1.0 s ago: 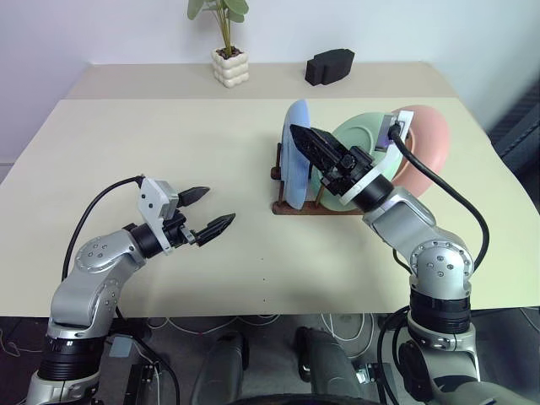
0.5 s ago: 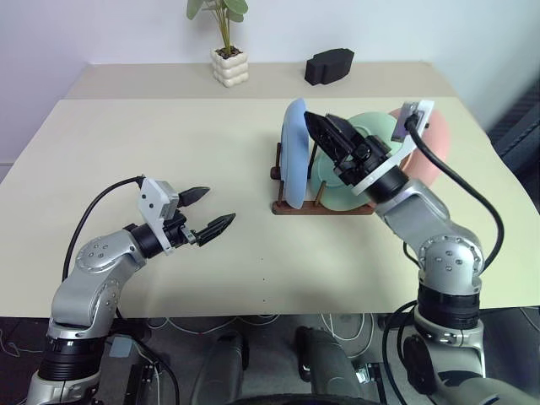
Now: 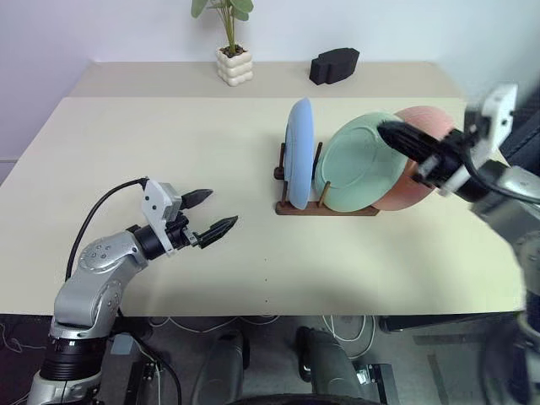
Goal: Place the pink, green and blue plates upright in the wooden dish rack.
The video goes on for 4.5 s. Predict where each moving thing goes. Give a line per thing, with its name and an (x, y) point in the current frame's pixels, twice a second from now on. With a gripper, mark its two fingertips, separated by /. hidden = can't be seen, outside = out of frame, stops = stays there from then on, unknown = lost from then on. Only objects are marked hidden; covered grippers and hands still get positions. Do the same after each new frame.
green plate: (358, 161) (359, 161) (355, 158) (349, 156) (342, 154) stops
pink plate: (402, 157) (402, 157) (402, 157) (402, 157) (402, 157) (398, 156) (386, 154) stops
left gripper: (213, 191)/(238, 216) (222, 193)/(246, 219) (229, 196)/(251, 222) (230, 196)/(252, 222) (230, 196)/(252, 223) (230, 197)/(253, 223) (230, 197)/(252, 223) (222, 193)/(247, 217) (191, 194)/(219, 214) (175, 197)/(205, 214)
right gripper: (377, 127)/(381, 123) (384, 159)/(387, 155) (384, 180)/(386, 175) (424, 145)/(427, 140) (463, 109)/(467, 105) (455, 110)/(458, 107) (421, 117)/(424, 113) (433, 128)/(436, 124) (440, 165)/(443, 162) (433, 190)/(436, 186)

